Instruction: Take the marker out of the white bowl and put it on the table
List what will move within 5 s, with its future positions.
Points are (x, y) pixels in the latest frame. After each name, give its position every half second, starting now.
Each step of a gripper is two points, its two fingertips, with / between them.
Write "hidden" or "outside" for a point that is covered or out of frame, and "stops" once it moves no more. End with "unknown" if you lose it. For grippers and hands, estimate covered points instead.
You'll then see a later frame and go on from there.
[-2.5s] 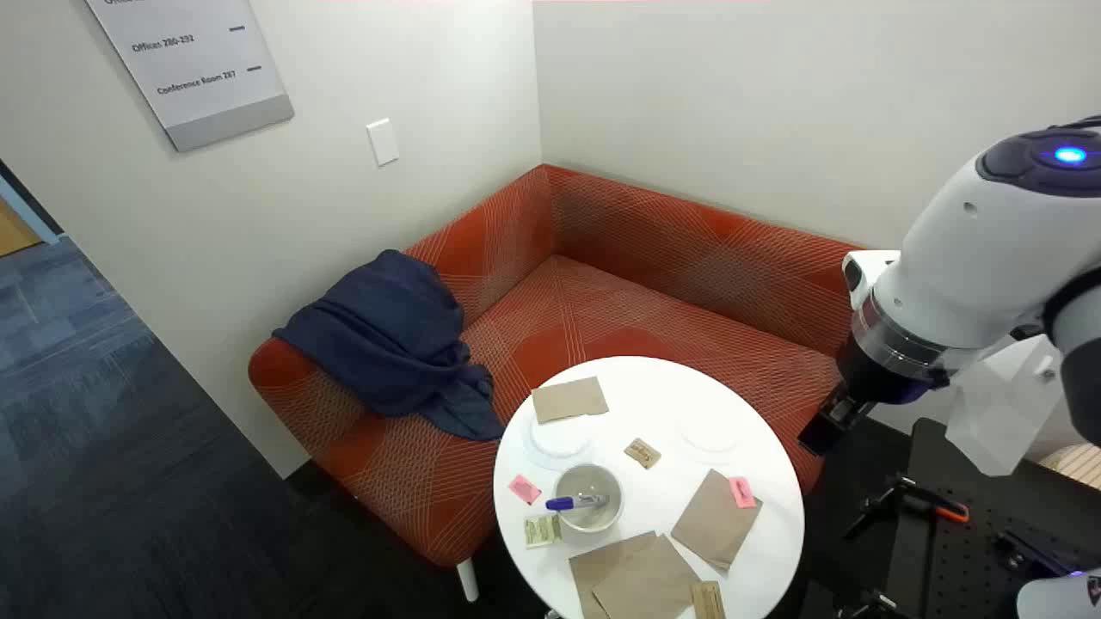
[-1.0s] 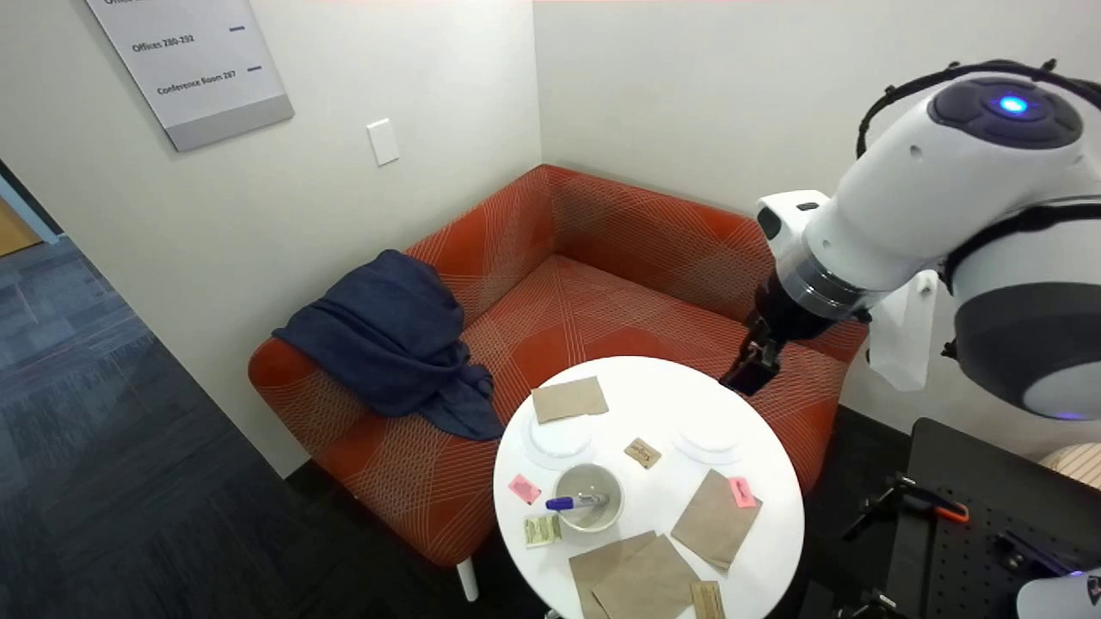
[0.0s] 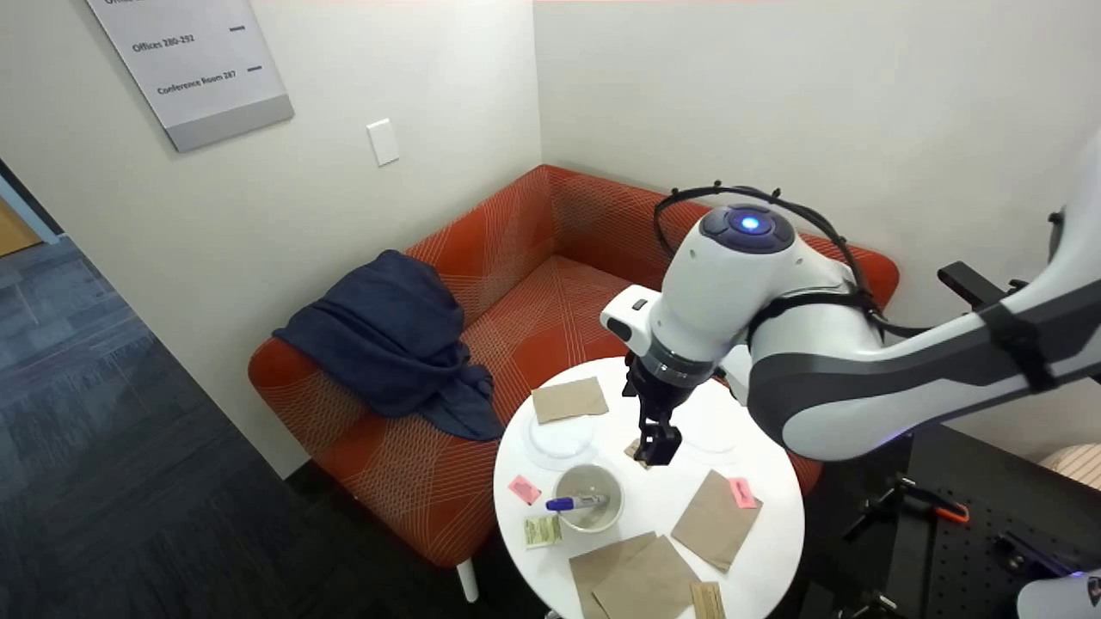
gripper: (627, 395)/(639, 453) (606, 422)/(622, 476) (601, 437)/(617, 490) (601, 438)/(617, 491) (607, 454)/(625, 504) (603, 478)/(614, 501) (587, 480)/(601, 507) (576, 478)/(589, 504) (573, 482)/(586, 506) (571, 487)/(584, 510) (571, 496)/(576, 507)

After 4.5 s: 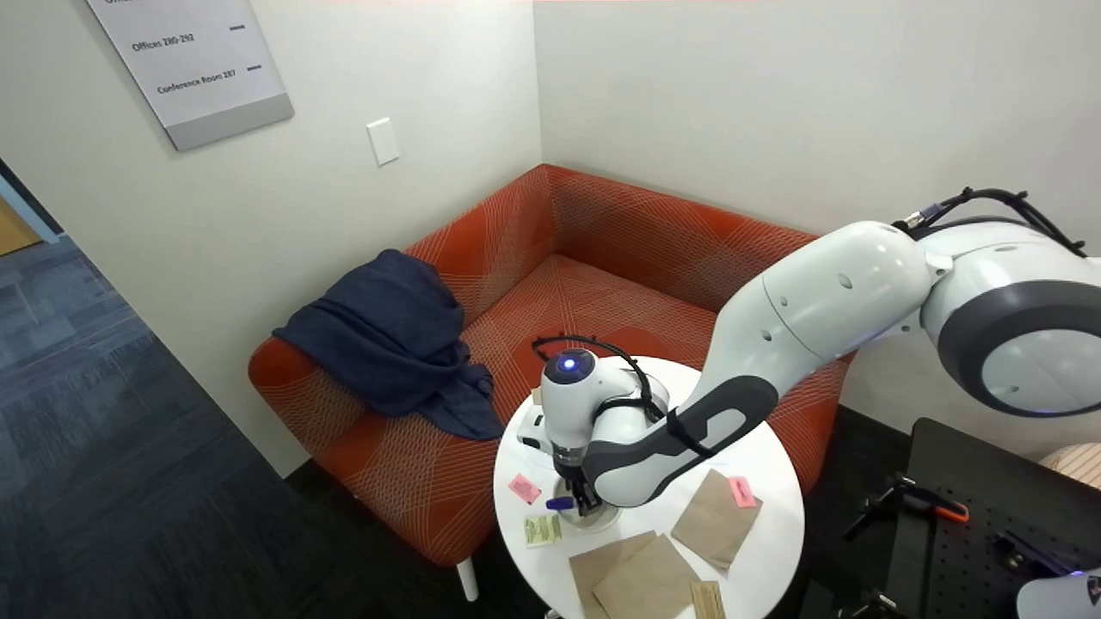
blue-capped marker: (576, 502) (575, 500) (573, 499) (586, 493) (626, 482) (673, 473) (678, 474) (678, 484) (679, 499) (678, 511) (678, 512)
gripper: (571, 487)/(583, 510) (571, 496)/(576, 506) (569, 493)/(575, 504) (580, 486)/(586, 497) (619, 474)/(627, 487) (668, 465)/(674, 477) (676, 466)/(680, 478) (674, 479)/(677, 491) (677, 490)/(680, 502) (673, 476)/(679, 505) (669, 451)/(675, 496)

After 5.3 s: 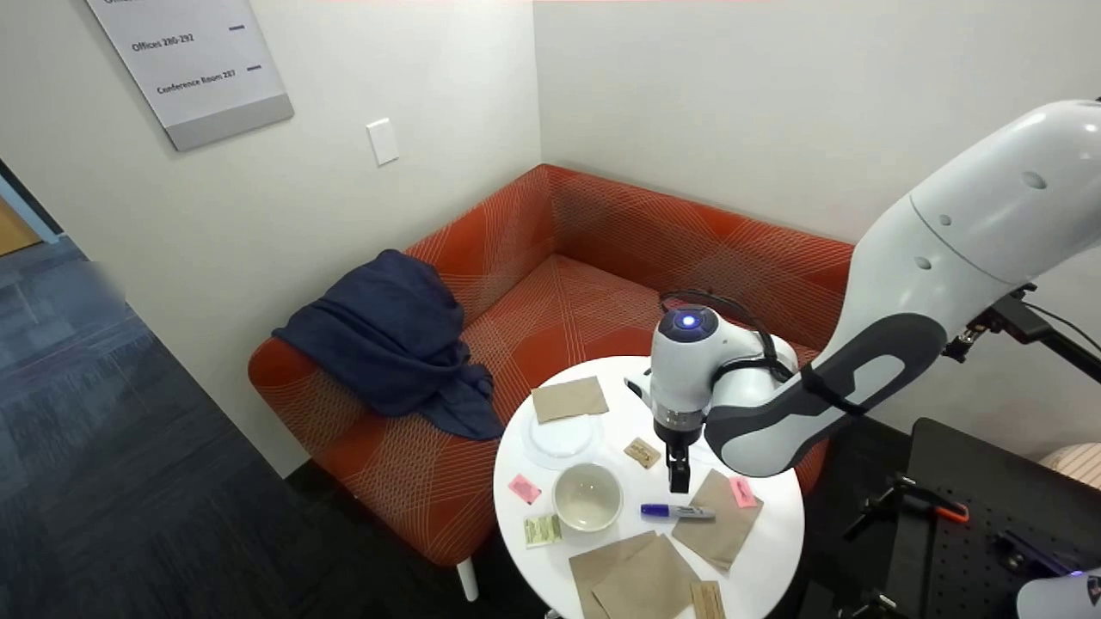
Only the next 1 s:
gripper: (669, 441)/(675, 486) (673, 416)/(677, 466) (677, 408)/(681, 459)

